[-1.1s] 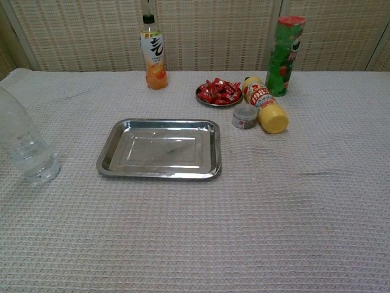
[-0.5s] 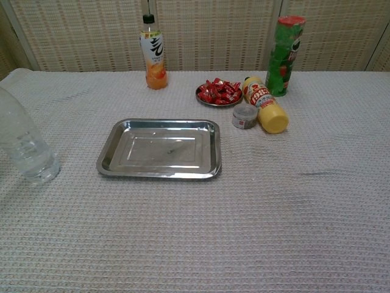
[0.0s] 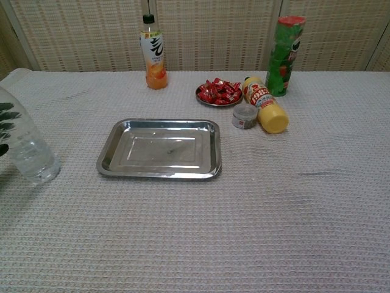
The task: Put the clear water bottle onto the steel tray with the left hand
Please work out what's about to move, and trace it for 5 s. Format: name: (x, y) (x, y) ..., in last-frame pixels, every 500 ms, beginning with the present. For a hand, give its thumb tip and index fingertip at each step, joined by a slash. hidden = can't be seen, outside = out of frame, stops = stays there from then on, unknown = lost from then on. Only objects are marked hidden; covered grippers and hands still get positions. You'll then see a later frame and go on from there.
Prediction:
clear water bottle: (21, 134) (24, 128) (22, 130) hidden (12, 89) (4, 59) (16, 86) (37, 75) (98, 91) (143, 107) (141, 111)
left robot hand: (7, 147)/(13, 106) (28, 148)/(31, 111) (28, 145)/(35, 119) outside outside outside (20, 98)/(29, 65) (45, 95)/(54, 60) (109, 117)/(115, 86) (152, 129)/(153, 95) (147, 134)/(144, 91)

